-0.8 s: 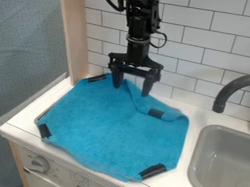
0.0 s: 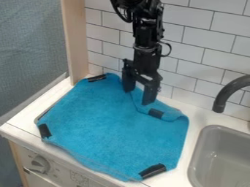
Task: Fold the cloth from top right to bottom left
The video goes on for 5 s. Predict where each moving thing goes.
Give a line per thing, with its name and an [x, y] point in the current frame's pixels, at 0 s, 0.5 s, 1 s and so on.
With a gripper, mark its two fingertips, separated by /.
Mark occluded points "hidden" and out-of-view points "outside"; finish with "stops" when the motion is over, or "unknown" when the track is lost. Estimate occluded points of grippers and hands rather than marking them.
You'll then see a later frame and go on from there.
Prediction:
blue cloth with black tape: [112, 126] [112, 126] [112, 126] [112, 126] [112, 126] [112, 126] [113, 127] [113, 127] [113, 125] [110, 124] [107, 127]
black robot gripper: [128, 91]/[147, 104] [145, 92]/[147, 103] [152, 99]/[148, 110] [155, 104]/[149, 116] [156, 106]/[151, 117] [155, 109]/[152, 116] [154, 112]/[152, 114] [155, 111]/[153, 113] [149, 98]/[148, 100] [133, 90]/[132, 92] [116, 99]/[114, 101]

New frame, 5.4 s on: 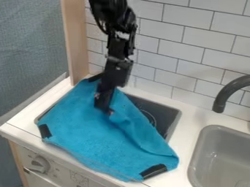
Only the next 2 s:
black robot gripper: [103, 108]/[100, 110] [101, 115]/[98, 117] [107, 106]/[99, 111] [112, 98]/[100, 106] [115, 93]/[101, 102]

